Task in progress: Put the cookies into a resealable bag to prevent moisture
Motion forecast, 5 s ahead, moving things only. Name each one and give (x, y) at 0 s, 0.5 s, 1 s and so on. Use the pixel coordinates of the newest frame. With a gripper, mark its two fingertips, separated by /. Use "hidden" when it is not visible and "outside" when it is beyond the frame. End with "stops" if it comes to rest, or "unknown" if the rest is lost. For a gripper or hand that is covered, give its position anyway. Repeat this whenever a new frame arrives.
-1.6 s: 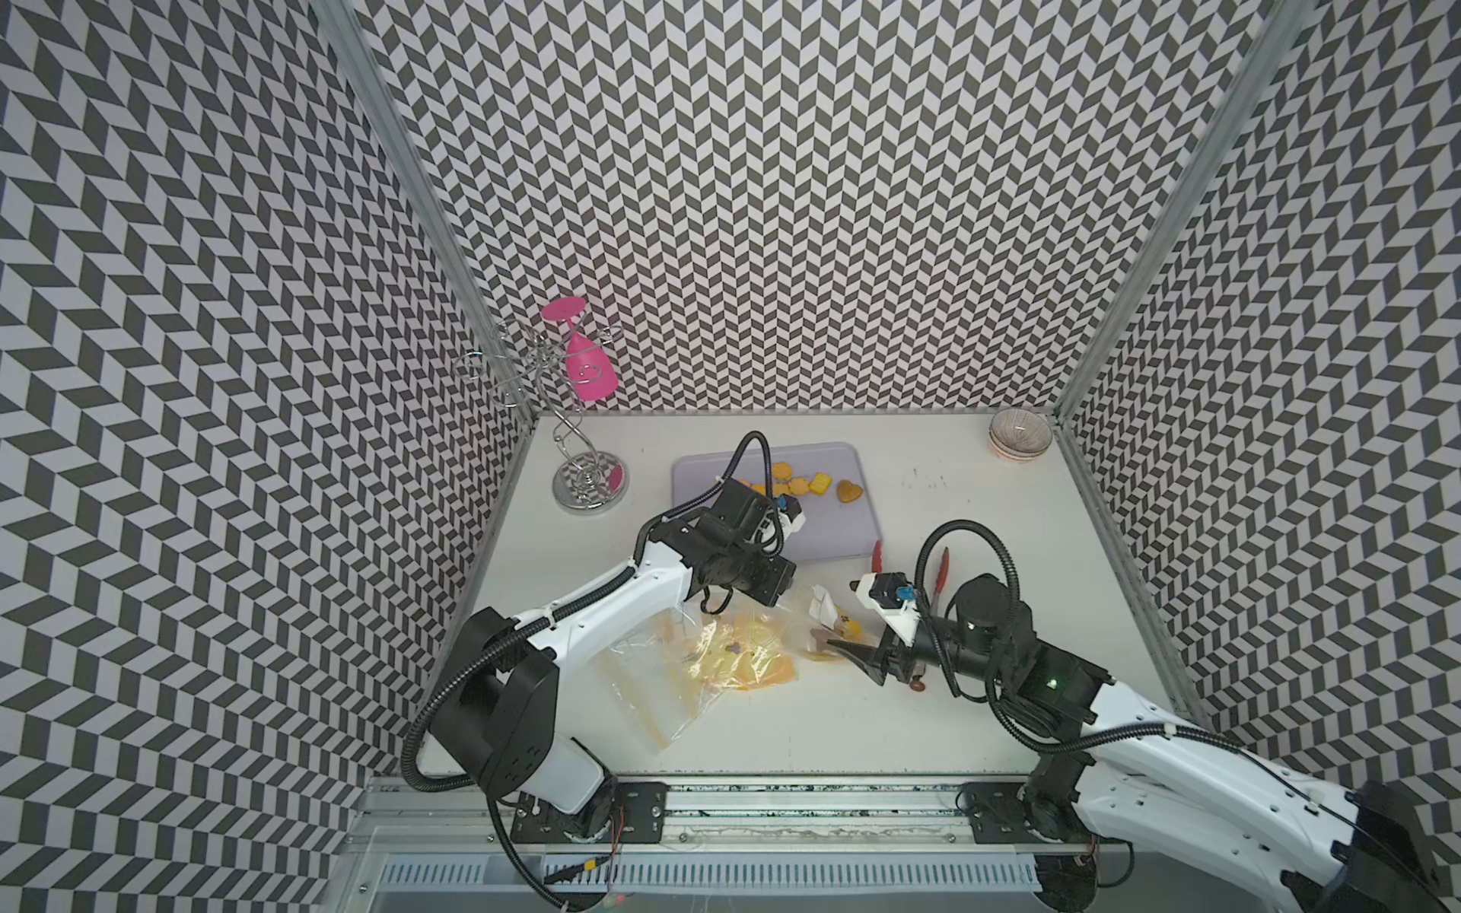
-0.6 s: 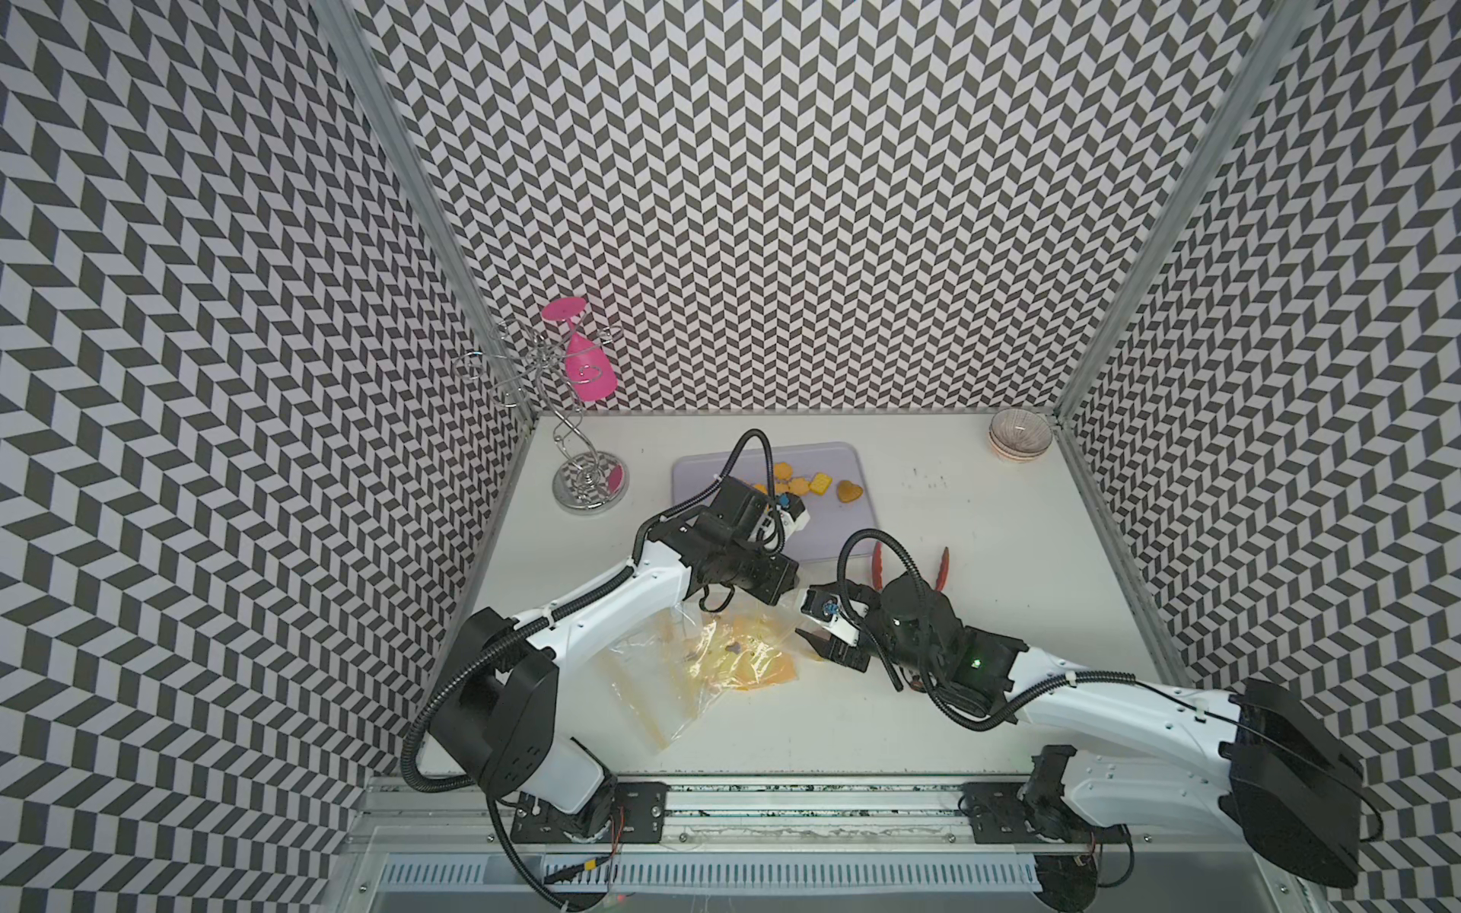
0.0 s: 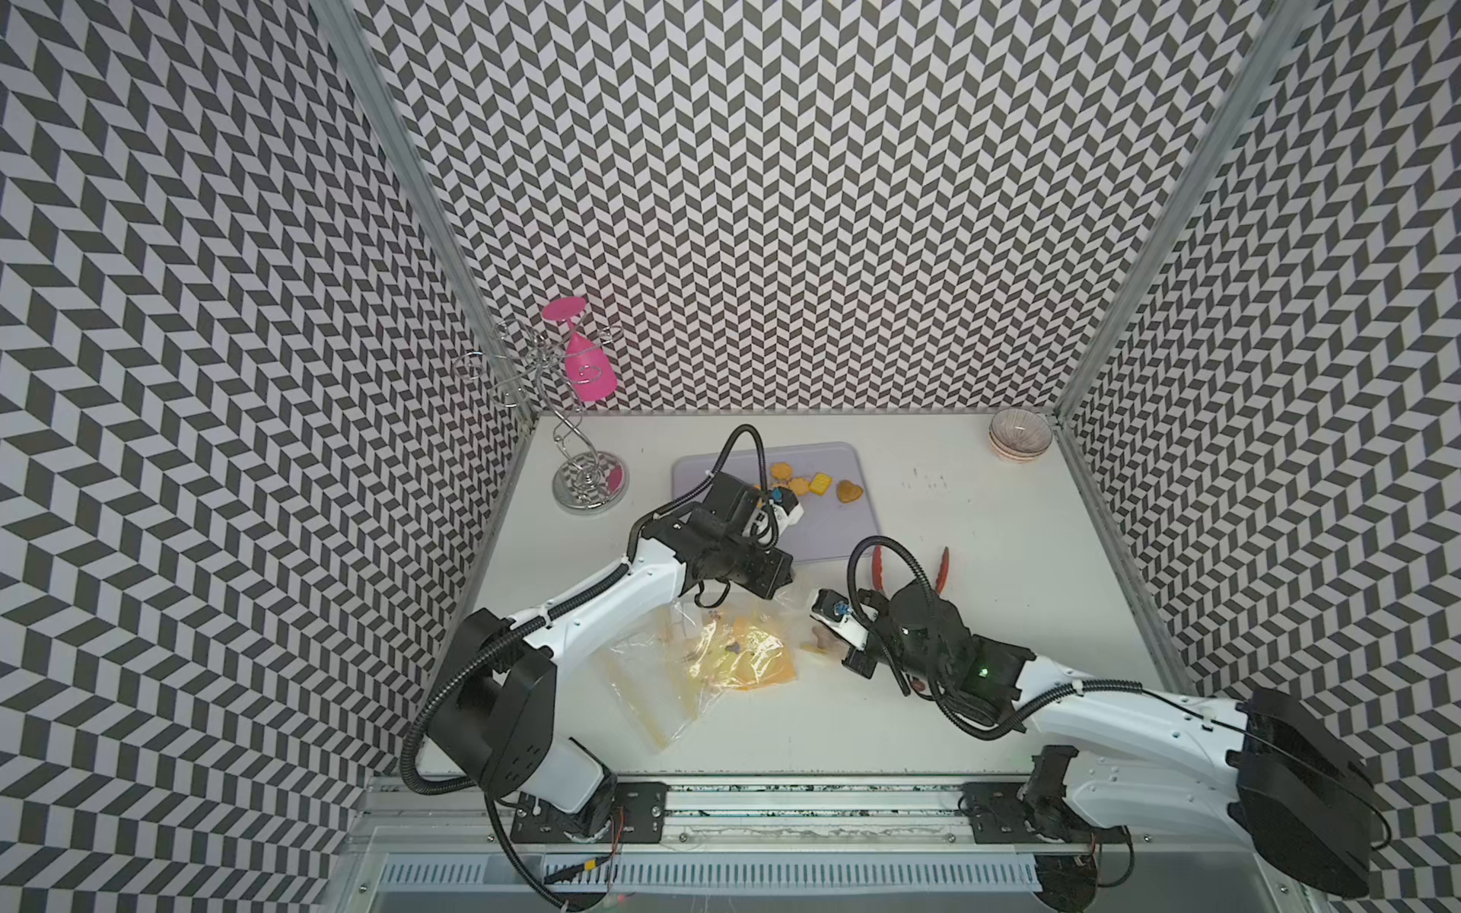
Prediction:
clear resealable bag with yellow cookies: (822, 619) (831, 563) (841, 508) (848, 496) (853, 513) (858, 530) (850, 513) (847, 515) (847, 528) (847, 541) (845, 573)
robot's left gripper: (791, 575)/(793, 576) (707, 463)/(743, 465) (713, 461)/(739, 478) (759, 476)/(780, 519) (767, 482)/(786, 522) (777, 485)/(793, 522) (785, 484)/(797, 515) (791, 501)/(794, 513) (792, 511)/(792, 512) (798, 509)/(798, 509) (809, 536)/(809, 536)
robot's right gripper: (812, 615)/(813, 613) (820, 577)/(821, 576) (871, 492)/(872, 490) (876, 455)/(877, 453) (884, 461)/(885, 458) (884, 466)/(885, 464) (887, 473)/(888, 471) (888, 473)/(889, 471) (894, 468)/(895, 466) (905, 519)/(907, 518) (897, 572)/(898, 572)

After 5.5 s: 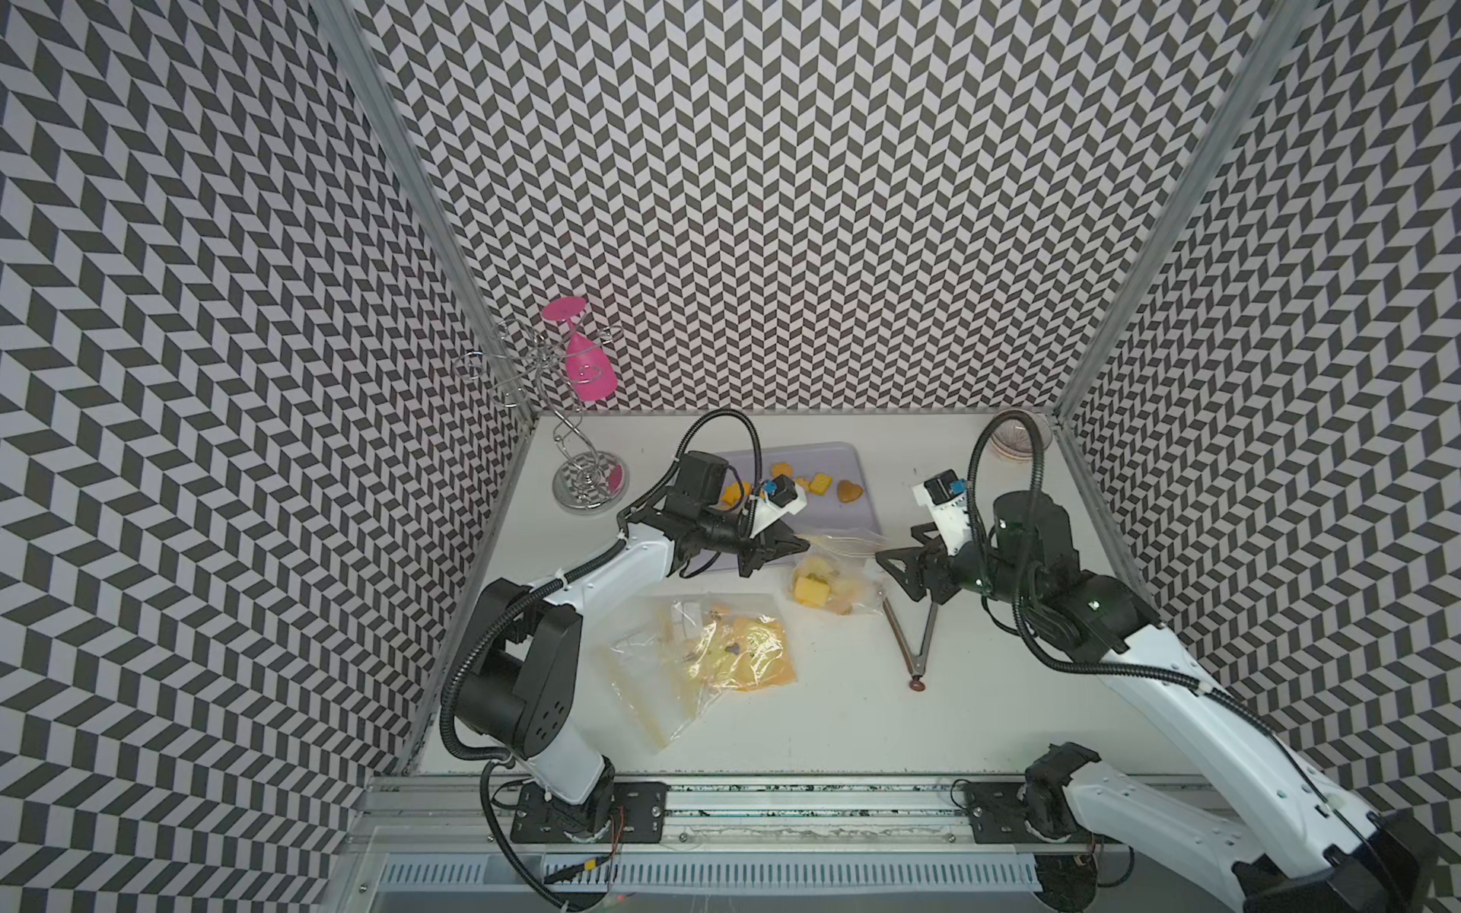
robot's right gripper: (878, 556)/(911, 533) (891, 554)/(921, 537) (888, 562)/(898, 553) (899, 561)/(899, 560) (900, 558)/(901, 557) (901, 557)/(902, 556) (896, 559)/(904, 552) (885, 567)/(894, 557) (893, 567)/(902, 557) (895, 569)/(897, 566) (885, 569)/(889, 564)

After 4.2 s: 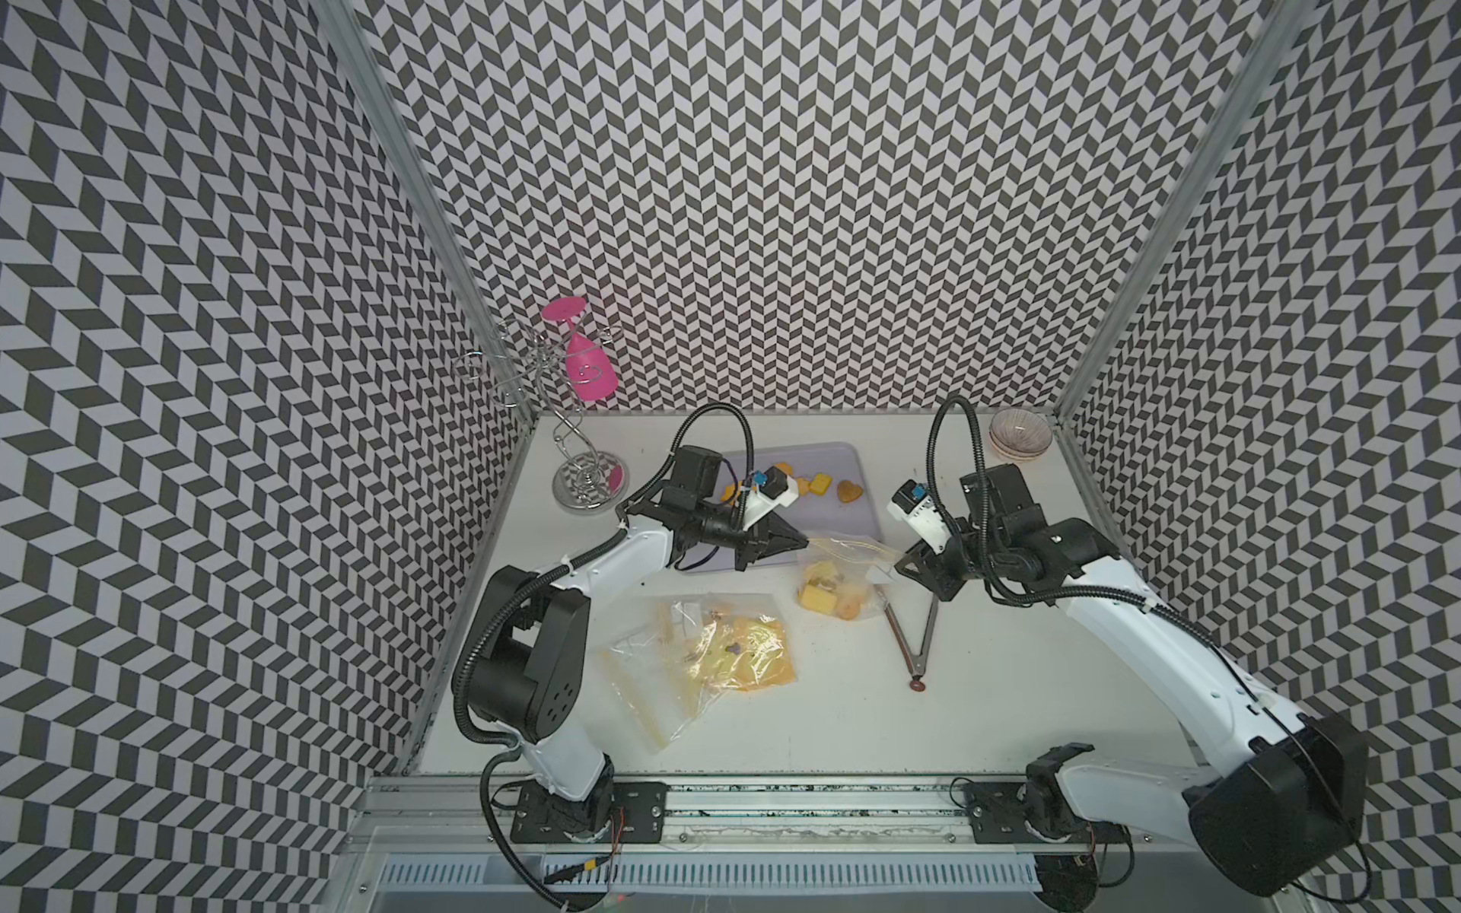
robot's right gripper: (896, 569)/(905, 559) (892, 571)/(894, 569) (883, 570)/(887, 564) (878, 567)/(881, 563) (874, 564)/(878, 557) (870, 554)/(871, 552) (867, 552)/(868, 550) (859, 553)/(863, 543) (852, 550)/(858, 536) (851, 546)/(852, 543) (844, 551)/(847, 544)

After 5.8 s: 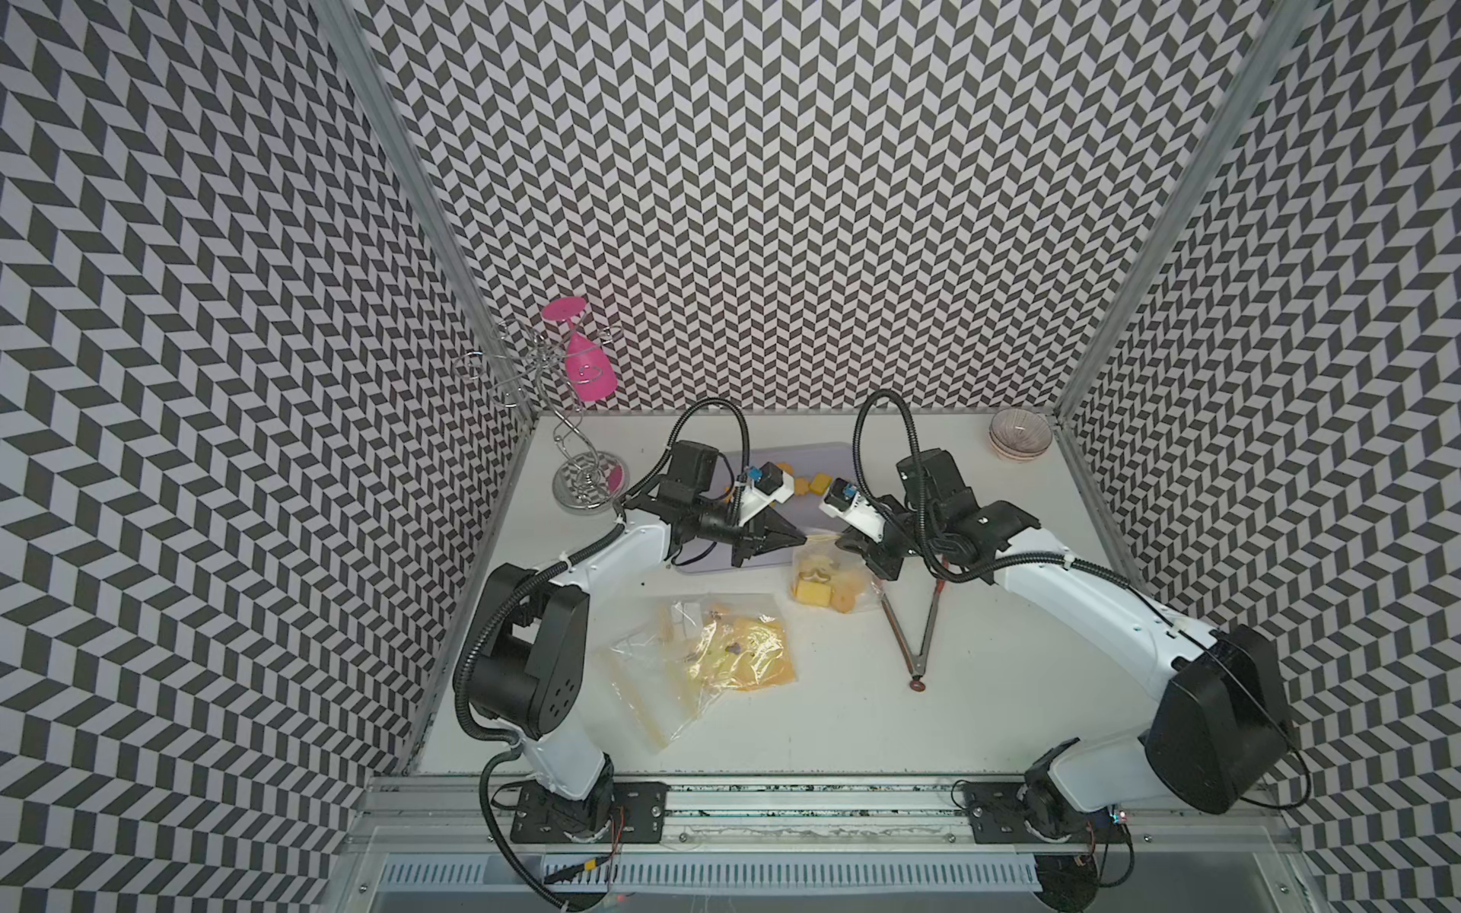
robot's right gripper: (837, 545)/(837, 542) (827, 547)/(829, 540) (821, 545)/(822, 543) (816, 547)/(818, 540) (812, 544)/(813, 542) (815, 542)/(816, 539) (833, 548)/(835, 543) (854, 548)/(855, 547) (878, 554)/(879, 552) (899, 564)/(902, 559) (866, 556)/(879, 535)

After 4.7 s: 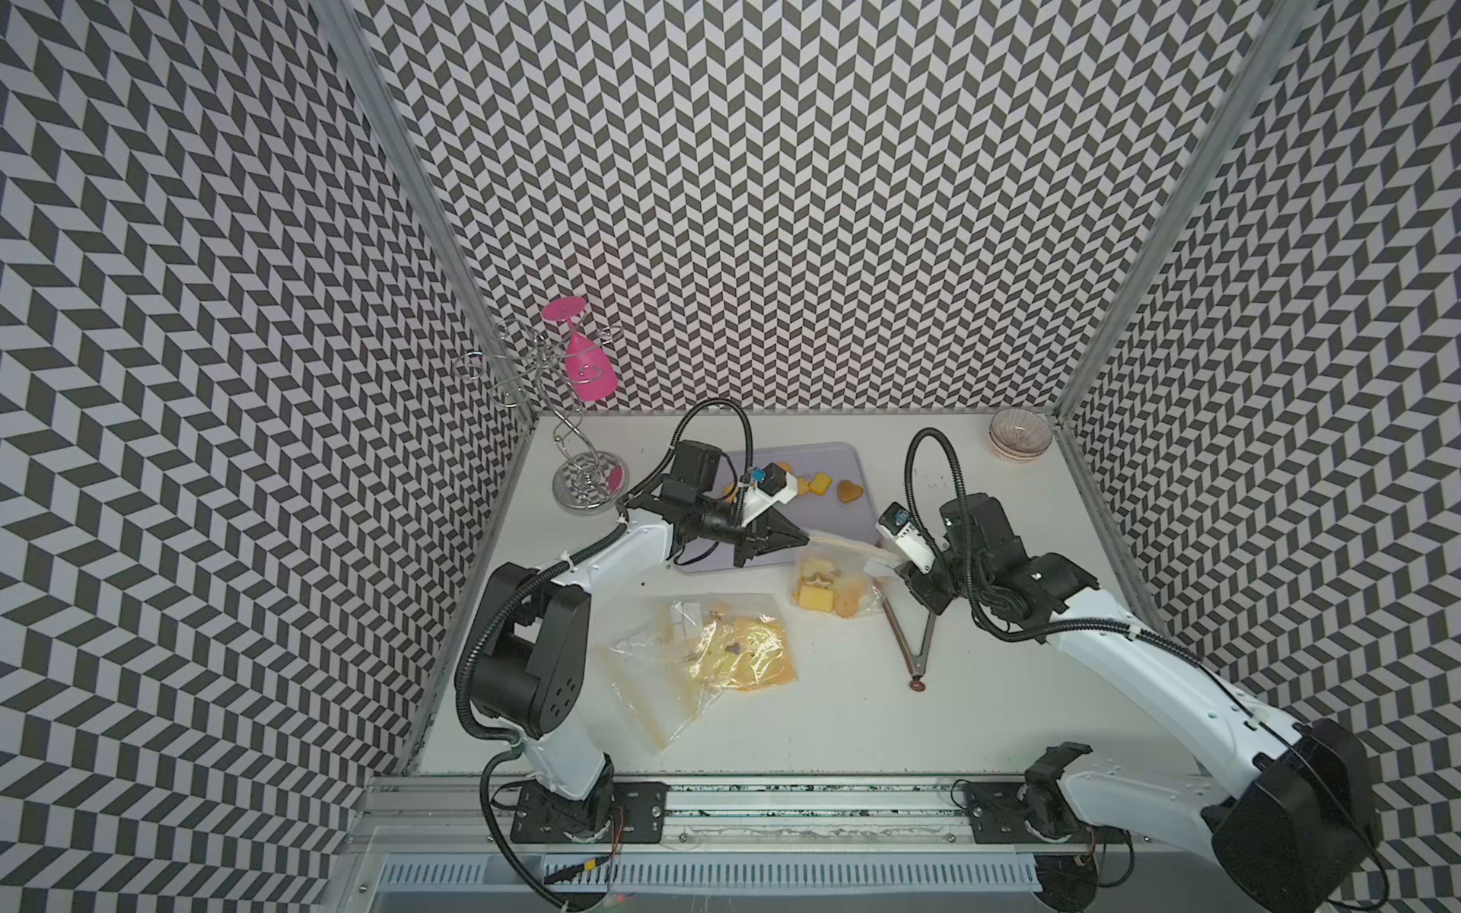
clear resealable bag with yellow cookies: (840, 575) (836, 575) (847, 534) (961, 511) (1053, 494) stops
crinkled clear bag with yellow cookies: (733, 644) (733, 644) (733, 644) (733, 644) (733, 644) (733, 644) (733, 644) (733, 644) (733, 644) (736, 644) (762, 635)
robot's left gripper: (808, 539)/(808, 539) (808, 539)/(808, 540) (793, 484)/(815, 521) (693, 459)/(742, 455) (670, 505)/(723, 498) (657, 518)/(710, 507) (623, 564)/(676, 544) (630, 610)/(670, 586) (633, 623)/(671, 598) (640, 618)/(677, 593) (652, 610)/(688, 589)
robot's right gripper: (897, 571)/(908, 556) (845, 550)/(854, 533) (878, 513)/(880, 512) (1054, 454)/(1057, 454) (1083, 467)/(1085, 468) (1073, 446)/(1106, 451) (876, 537)/(902, 530) (778, 640)/(804, 633) (764, 650)/(789, 645) (771, 646)/(781, 645) (803, 635)/(804, 635)

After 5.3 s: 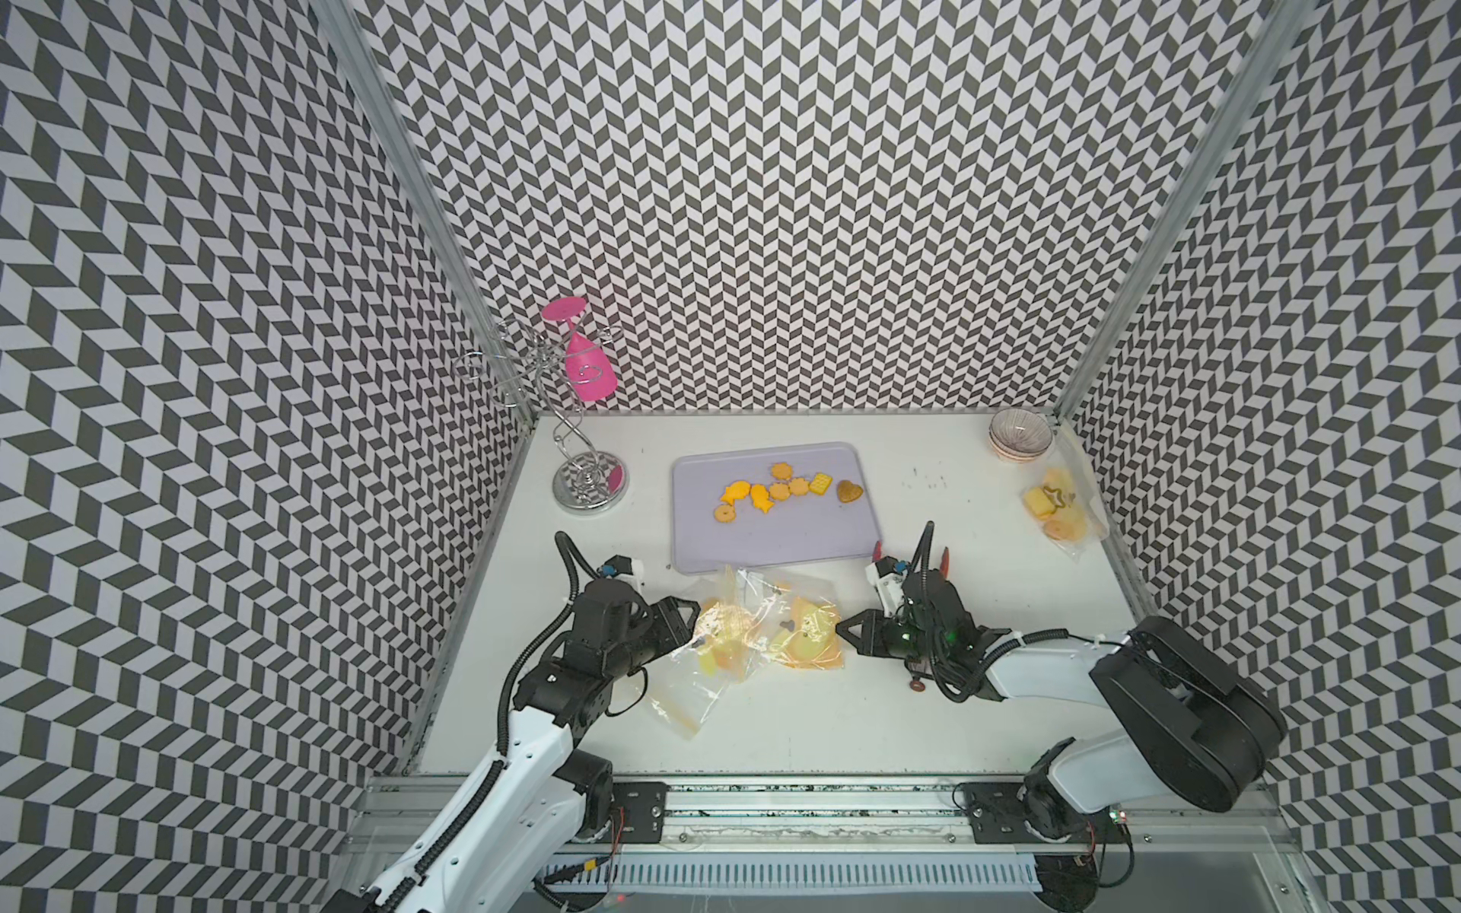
crinkled clear bag with yellow cookies: (797, 623) (799, 625) (799, 625) (799, 626) (799, 628) (800, 629) (793, 607) (737, 513) (635, 506) (625, 526) (631, 522)
robot's left gripper: (675, 619)/(698, 607) (710, 623)/(727, 618) (711, 633)/(726, 629) (721, 634)/(735, 631) (727, 643)/(739, 641) (734, 643)/(743, 641) (738, 637)/(739, 637) (700, 502)/(701, 502) (593, 476)/(594, 476) (647, 500)/(648, 500) (672, 488)/(673, 488)
robot's right gripper: (836, 630)/(837, 630) (842, 634)/(842, 634) (842, 635)/(843, 636) (843, 635)/(844, 636) (845, 640)/(846, 640) (845, 642)/(846, 643) (842, 639)/(850, 643) (865, 559)/(902, 566) (904, 595)/(960, 610) (897, 622)/(953, 634) (881, 626)/(936, 634)

